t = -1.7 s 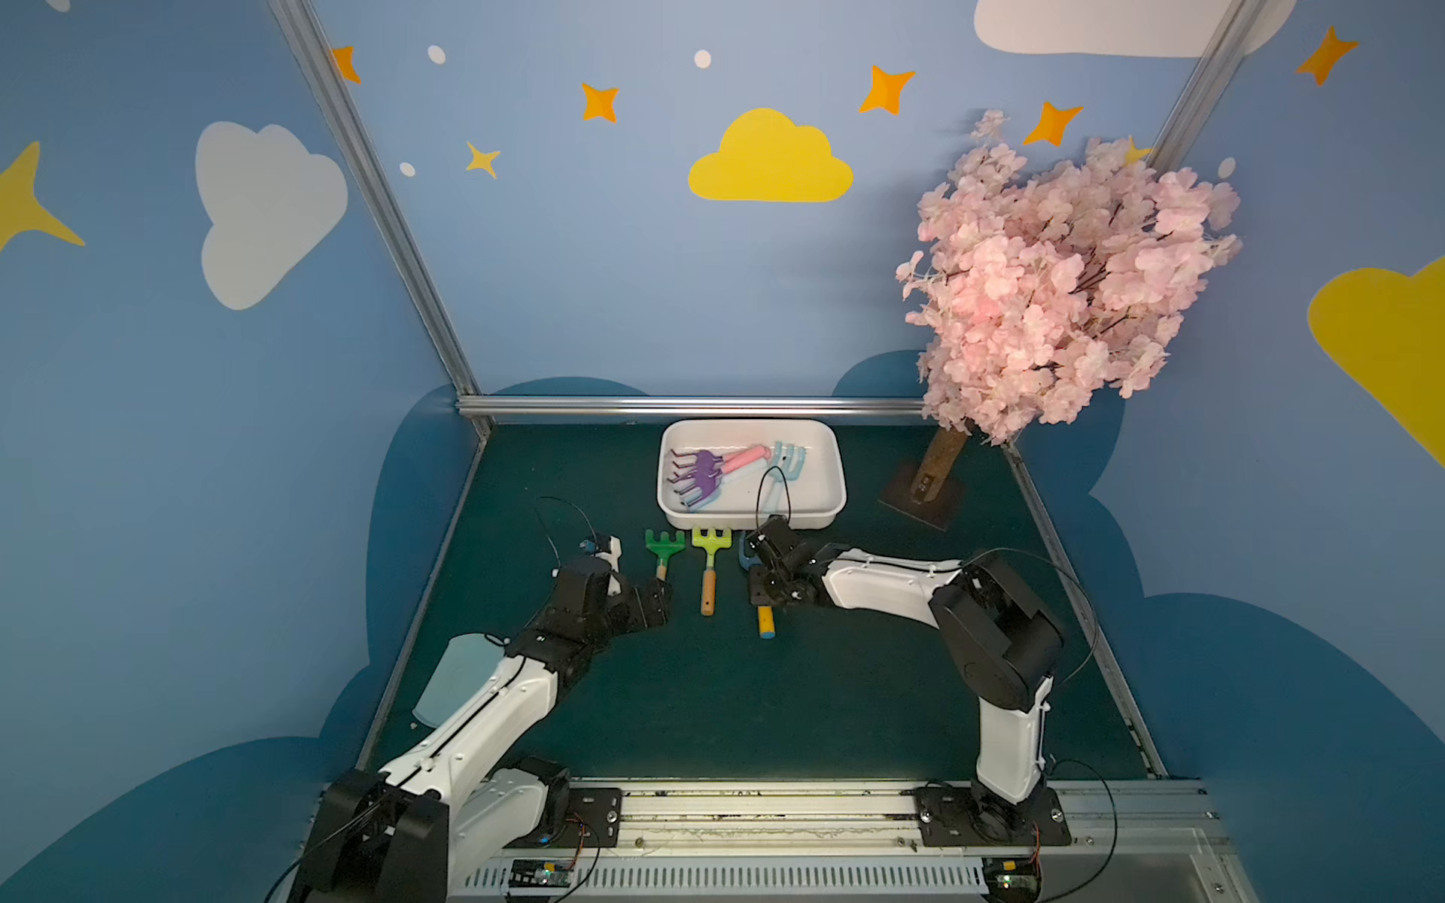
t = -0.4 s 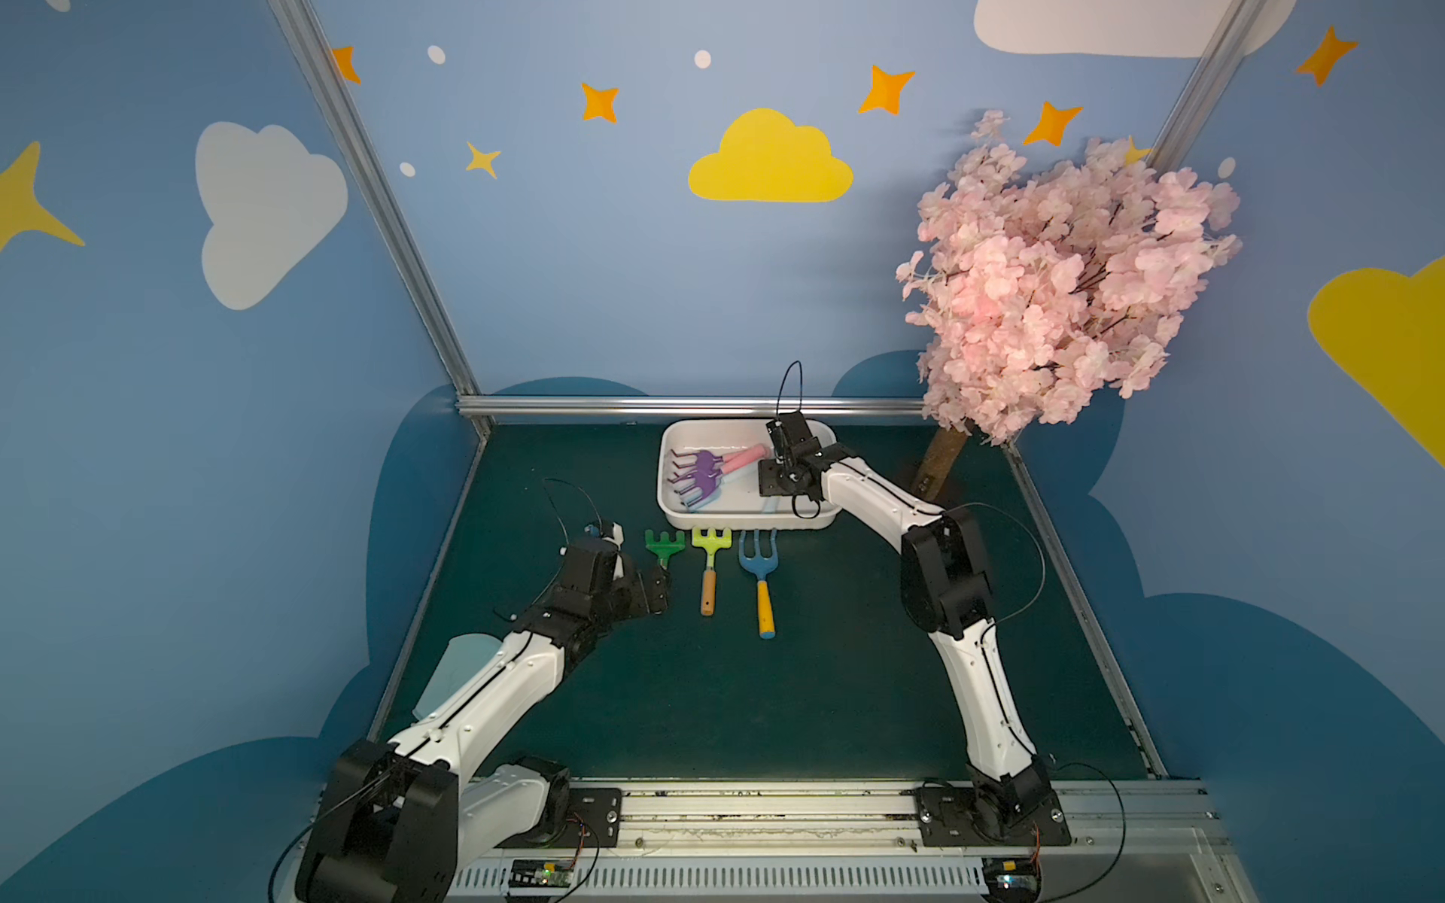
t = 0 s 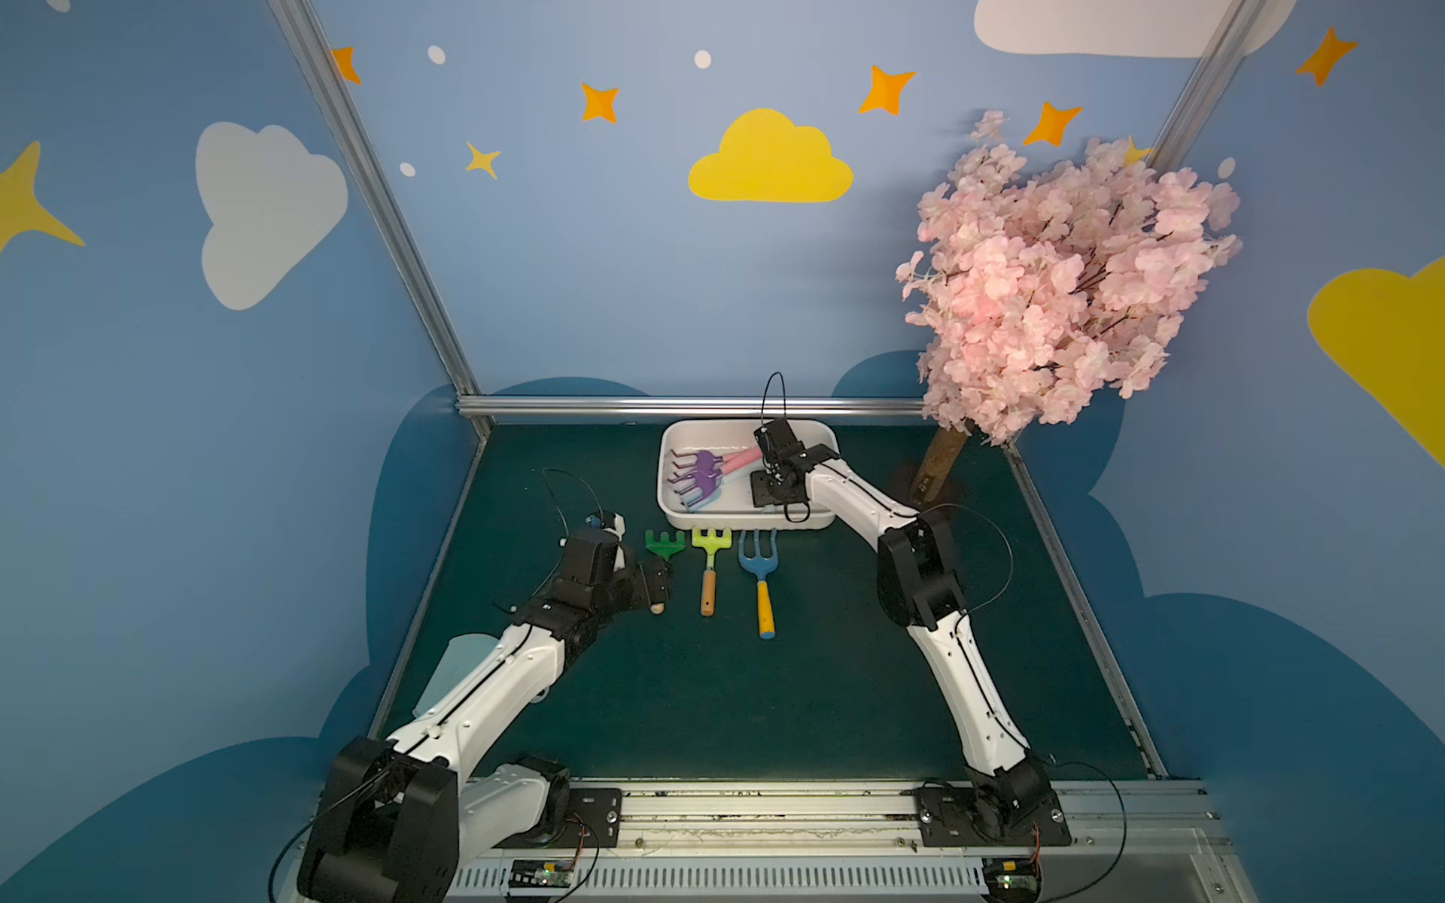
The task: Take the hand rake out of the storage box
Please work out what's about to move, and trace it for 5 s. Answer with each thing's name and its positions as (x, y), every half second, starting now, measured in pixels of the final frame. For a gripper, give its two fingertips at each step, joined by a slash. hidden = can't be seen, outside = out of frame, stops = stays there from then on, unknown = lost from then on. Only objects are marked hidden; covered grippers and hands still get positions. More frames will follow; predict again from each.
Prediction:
light blue hand fork: (781, 472) (787, 472) (790, 472) (791, 472) (792, 472) (796, 462) (817, 484) (832, 587) (818, 584) stops
left gripper: (668, 567)/(668, 600) (670, 565)/(668, 600) (672, 567)/(670, 602) (673, 566)/(671, 600) (673, 564)/(671, 598) (673, 562)/(671, 596) (673, 558)/(671, 592) (671, 555)/(668, 591) (682, 531)/(681, 565) (704, 496)/(702, 530) (685, 501)/(683, 534)
right gripper: (752, 474)/(754, 503) (772, 466)/(776, 496) (780, 463)/(784, 492) (779, 468)/(783, 496) (781, 473)/(786, 499) (787, 462)/(791, 487) (810, 480)/(816, 505) (827, 586)/(832, 613) (812, 581)/(815, 608) (802, 560)/(804, 591) (763, 504)/(773, 535)

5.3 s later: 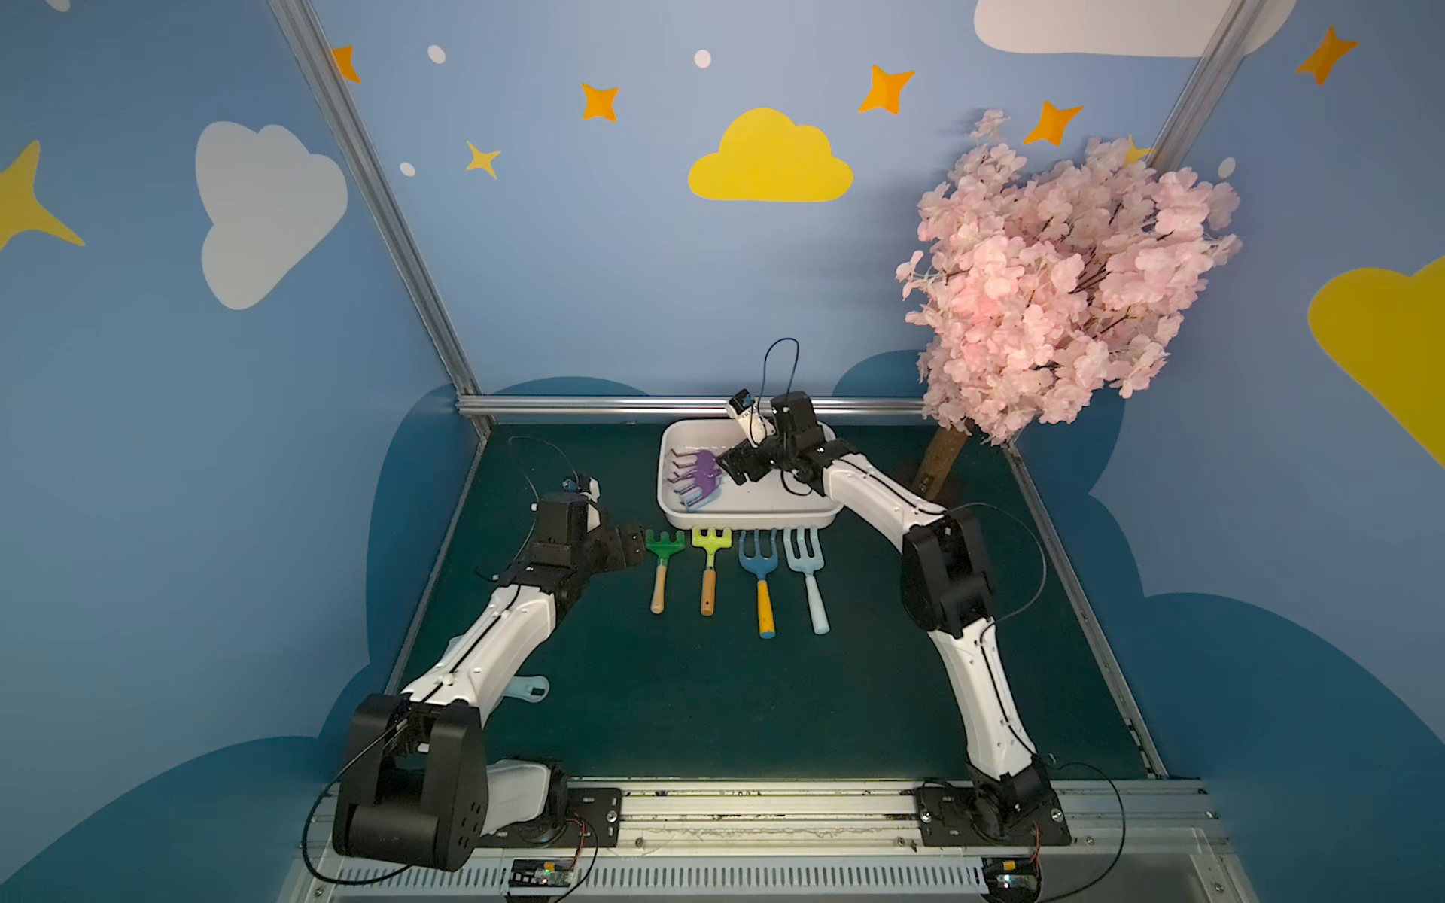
purple fork with pink handle: (718, 472) (720, 476) (722, 482) (722, 484) (724, 485) (732, 481) (740, 476) (747, 475) stops
purple rake with pink handle: (718, 461) (720, 459) (720, 458) (720, 458) (722, 457) (729, 453) (736, 449) (741, 446) stops
right gripper: (720, 458)/(738, 483) (737, 468)/(757, 489) (751, 482)/(774, 503) (752, 490)/(774, 509) (750, 494)/(773, 512) (754, 492)/(775, 511) (757, 491)/(778, 511) (758, 489)/(778, 509) (759, 484)/(779, 504) stops

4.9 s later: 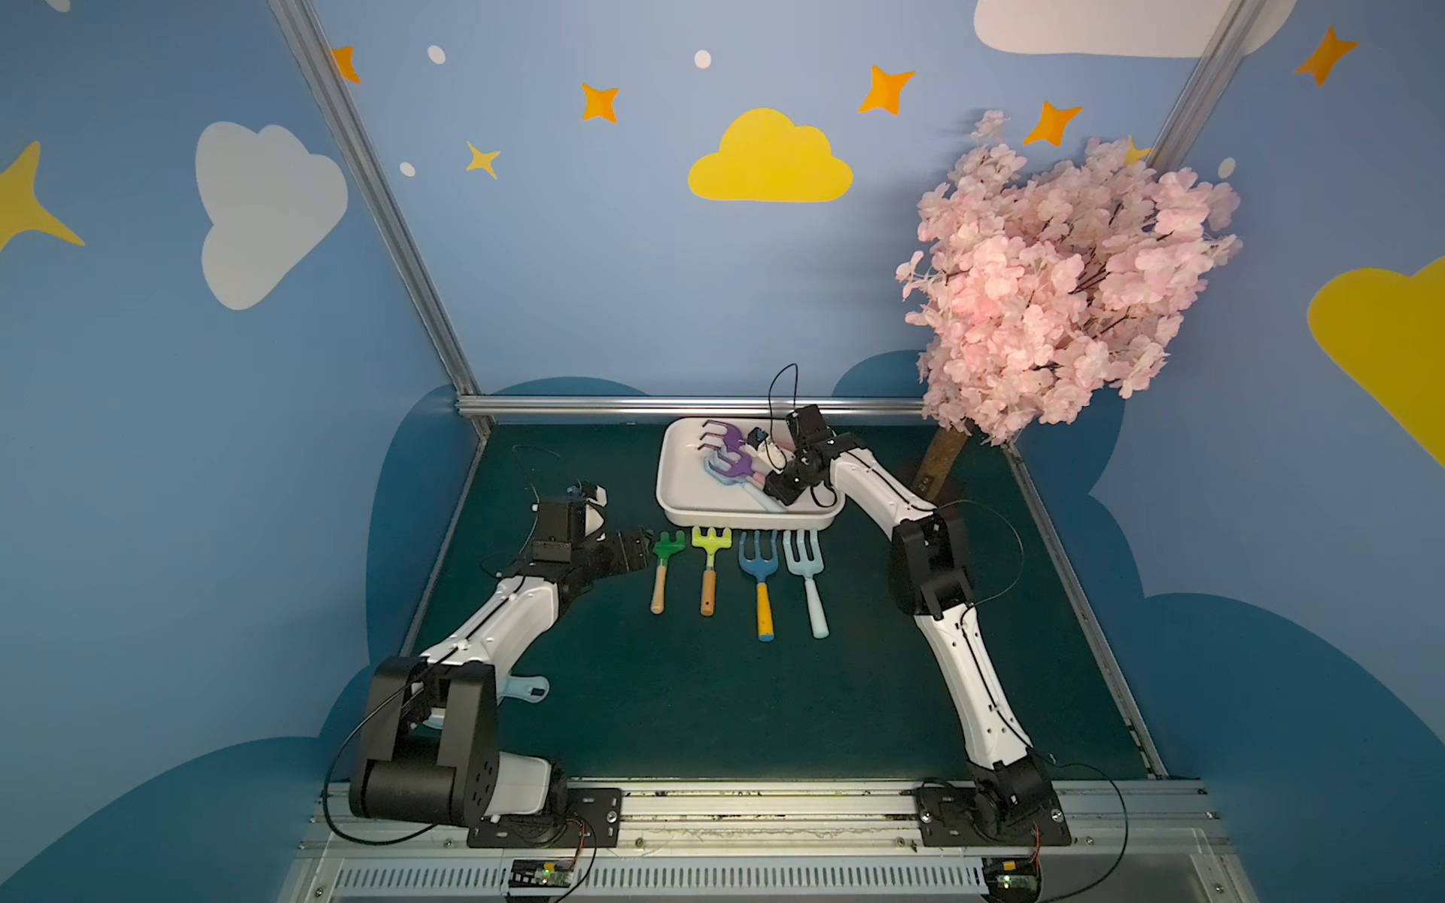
purple fork with pink handle: (754, 472) (756, 454) (777, 474) (773, 501) (751, 540) (711, 593) (679, 646) (670, 695) (666, 698) stops
left gripper: (648, 535)/(650, 564) (648, 528)/(653, 560) (689, 524)/(698, 555) (756, 513)/(764, 539) (752, 542)/(756, 565) (714, 594)/(715, 616) (684, 643)/(681, 663) (675, 681)/(671, 702) (677, 677)/(669, 698) (677, 703)/(649, 709) (678, 708)/(628, 714)
right gripper: (765, 481)/(786, 501) (765, 470)/(788, 490) (783, 494)/(804, 519) (785, 532)/(802, 558) (789, 547)/(807, 576) (793, 556)/(815, 587) (802, 561)/(827, 596) (818, 558)/(845, 596) stops

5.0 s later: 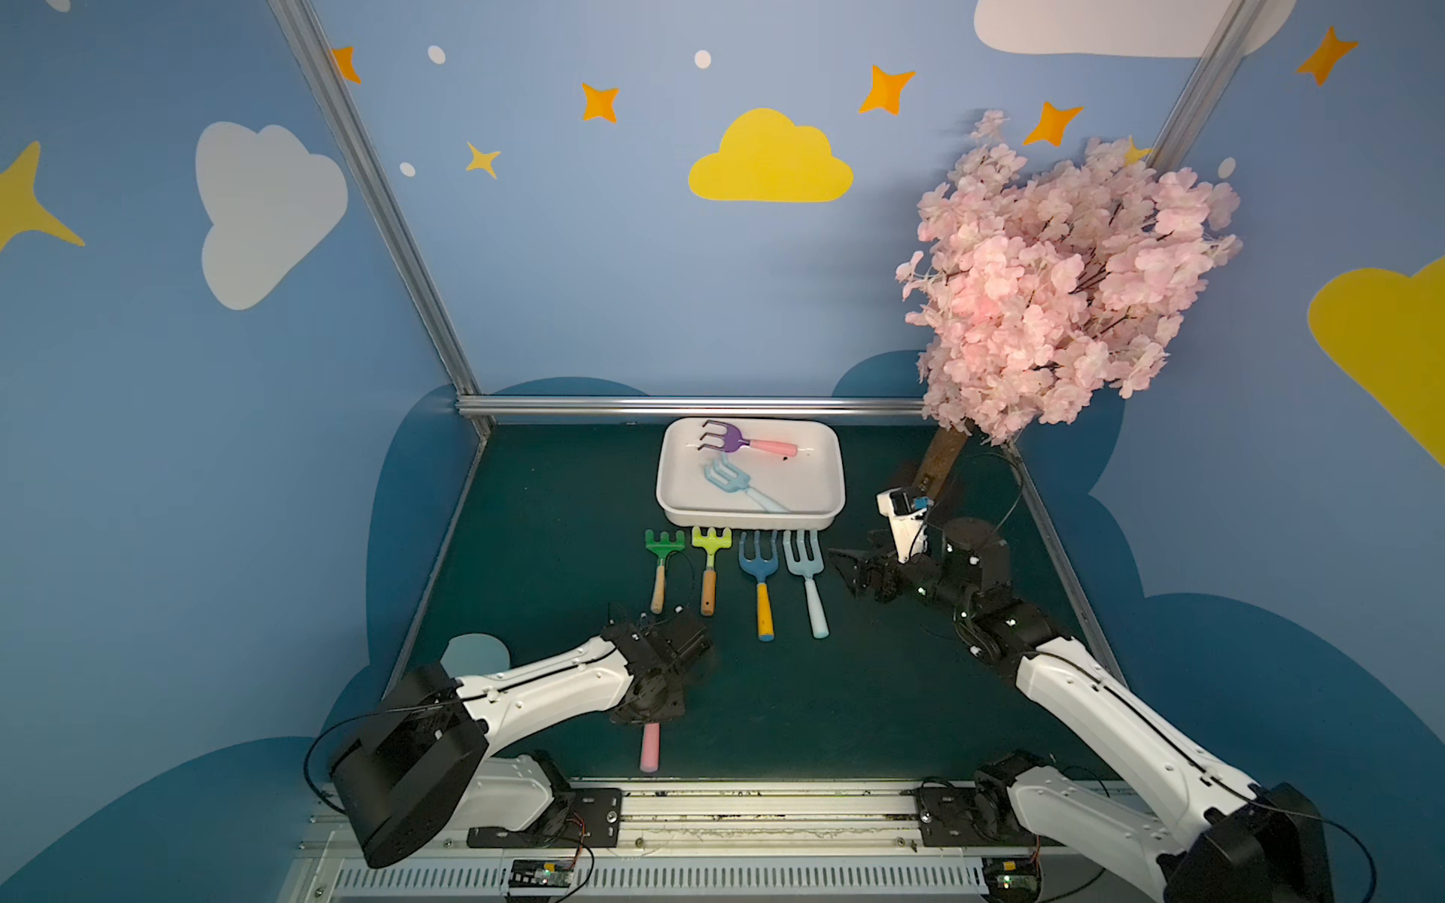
light blue hand fork: (743, 485) (743, 485) (743, 485) (743, 485) (748, 484) (751, 483) (763, 463) (815, 483) (862, 575) (863, 589) (863, 589)
left gripper: (677, 709)/(628, 716) (688, 690)/(638, 694) (684, 592)/(681, 624) (676, 576)/(678, 610) (675, 573)/(677, 606) (674, 571)/(676, 605) (671, 574)/(675, 610) (674, 574)/(677, 612) (713, 571)/(713, 612) (783, 577)/(777, 616) (902, 601)/(886, 637)
right gripper: (829, 555)/(856, 596) (795, 513)/(818, 541) (746, 483)/(762, 508) (745, 489)/(763, 510) (755, 487)/(771, 507) (760, 485)/(776, 506) (766, 469)/(782, 491) (817, 496)/(828, 523) (854, 576)/(859, 604) (856, 576)/(858, 612) (942, 569)/(927, 603)

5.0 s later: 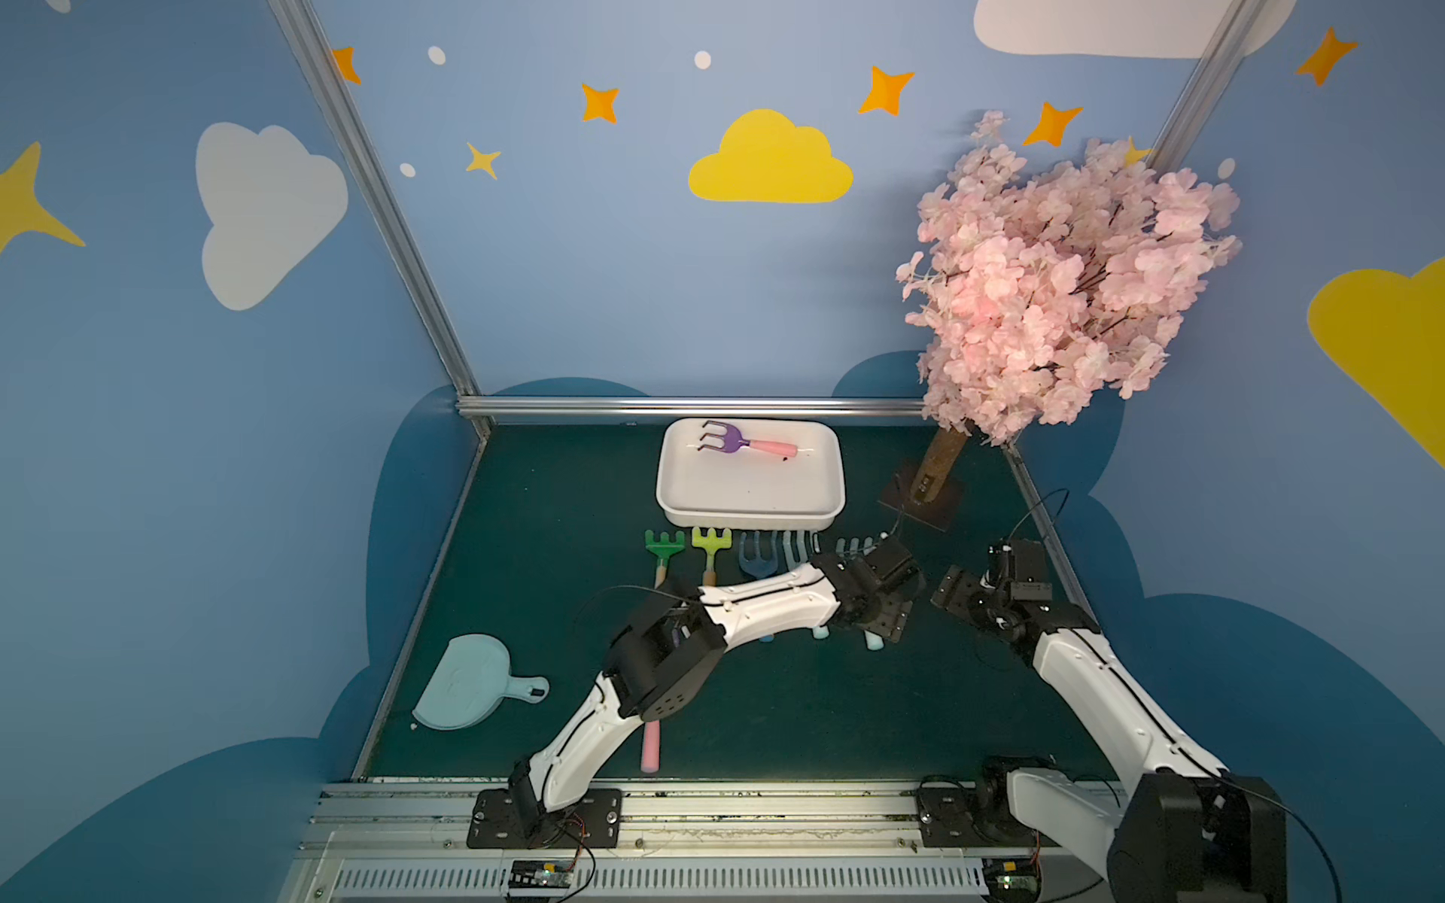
light blue hand fork: (863, 589) (868, 593) (829, 603) (731, 645) (707, 655) (705, 662) stops
left gripper: (910, 603)/(894, 639) (893, 614)/(872, 635) (855, 642)/(827, 660) (780, 695)/(752, 709) (767, 705)/(740, 718) (766, 708)/(737, 723) (770, 708)/(736, 728) (771, 692)/(733, 715) (752, 620)/(717, 633) (750, 587)/(716, 596) (743, 580)/(709, 587)
right gripper: (948, 569)/(932, 603) (954, 569)/(934, 603) (948, 567)/(931, 601) (942, 563)/(927, 597) (925, 564)/(913, 600) (909, 566)/(897, 602) (900, 564)/(891, 602) (891, 562)/(885, 601) (874, 564)/(870, 602) (860, 564)/(860, 603) (820, 576)/(822, 616)

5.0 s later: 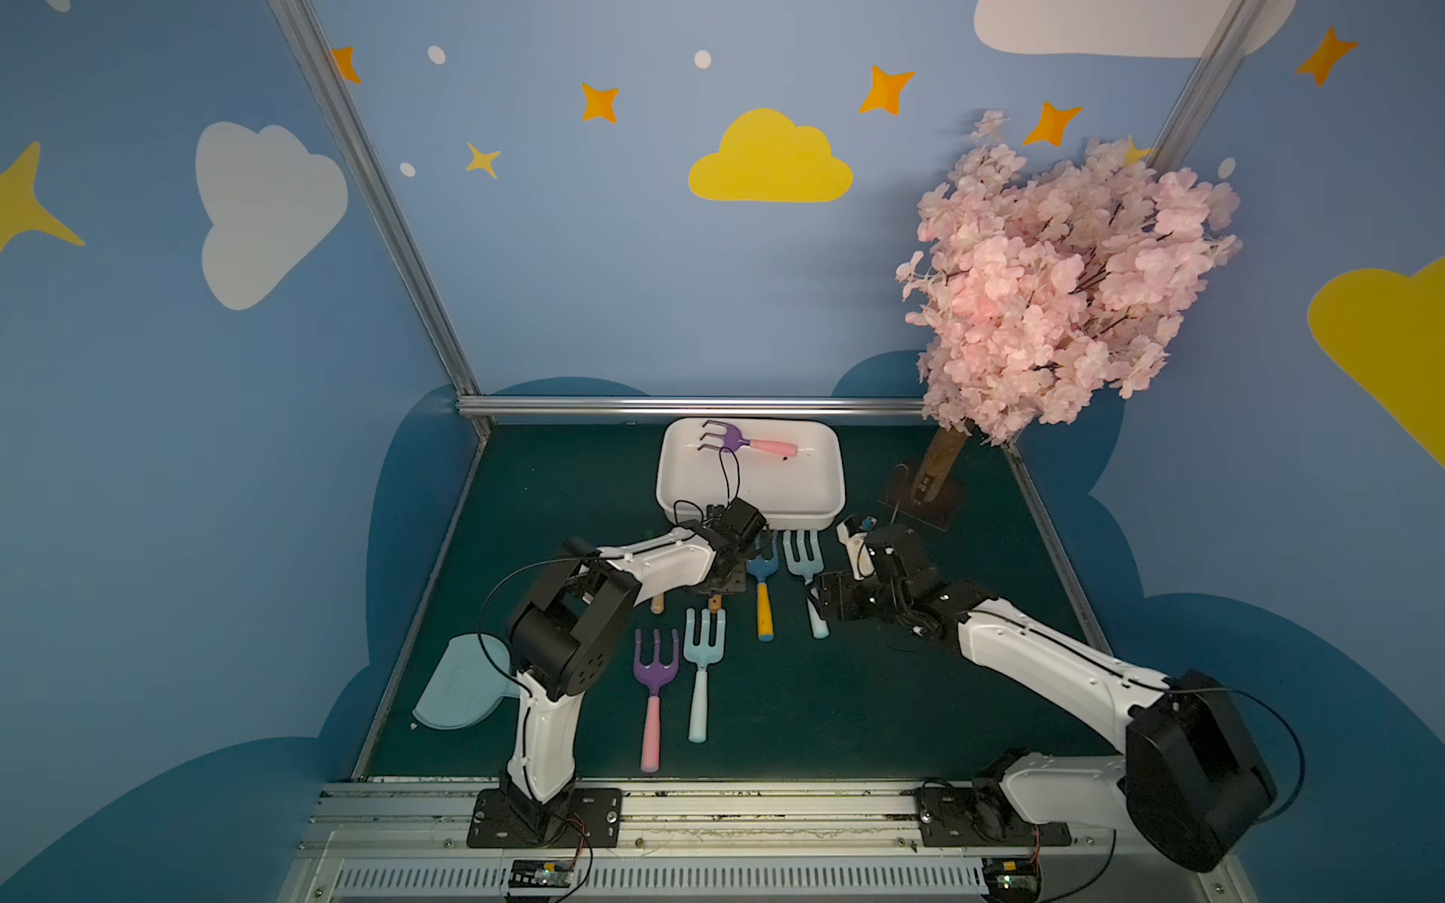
left gripper: (743, 580)/(709, 587) (743, 580)/(709, 589) (711, 544)/(707, 573) (690, 557)/(692, 588) (680, 562)/(685, 594) (675, 564)/(681, 597) (676, 564)/(683, 597) (672, 560)/(679, 592) (666, 553)/(672, 586) (677, 551)/(682, 583) (721, 540)/(722, 573)
right gripper: (820, 576)/(822, 616) (770, 528)/(774, 562) (750, 512)/(756, 544) (758, 545)/(764, 575) (756, 585)/(768, 616) (748, 586)/(760, 616) (748, 580)/(759, 610) (750, 524)/(759, 555) (750, 448)/(759, 481) (755, 445)/(764, 475) (760, 438)/(767, 467)

